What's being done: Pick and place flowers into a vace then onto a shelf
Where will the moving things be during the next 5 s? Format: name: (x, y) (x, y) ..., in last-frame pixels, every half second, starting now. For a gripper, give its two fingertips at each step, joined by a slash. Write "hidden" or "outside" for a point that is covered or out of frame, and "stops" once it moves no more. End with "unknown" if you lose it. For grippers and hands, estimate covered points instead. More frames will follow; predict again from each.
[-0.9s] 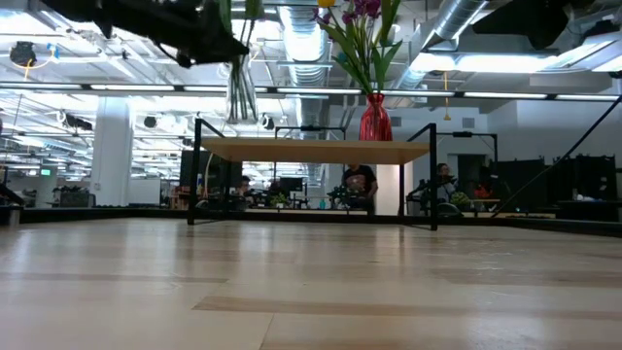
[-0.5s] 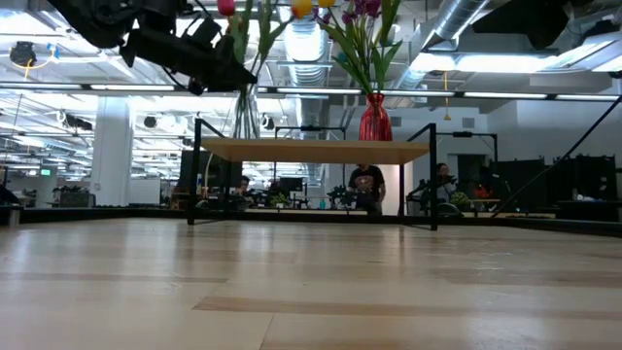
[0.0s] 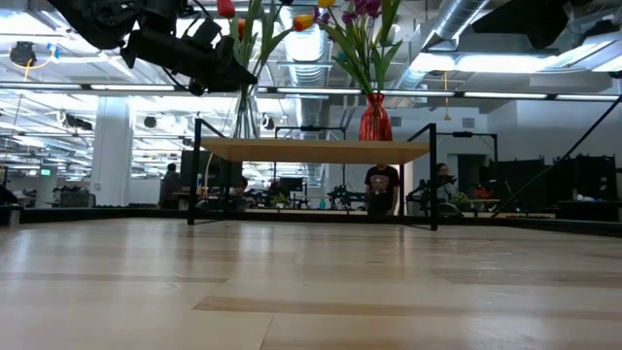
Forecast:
robot's left gripper: (249, 88)/(257, 84) (245, 98)/(254, 94) (241, 90)/(250, 86) (226, 84)/(235, 81) (203, 62)/(210, 49) (202, 56)/(197, 33) (187, 43)/(177, 18) (182, 61)/(164, 40) (175, 108)/(158, 88) (150, 152)/(125, 139) (153, 119)/(128, 101)
robot's right gripper: outside/(473, 28) outside/(473, 28) outside/(473, 27) outside/(474, 26) (492, 15)/(478, 38) outside/(459, 21) (516, 24)/(498, 50) (512, 69)/(496, 89) stops

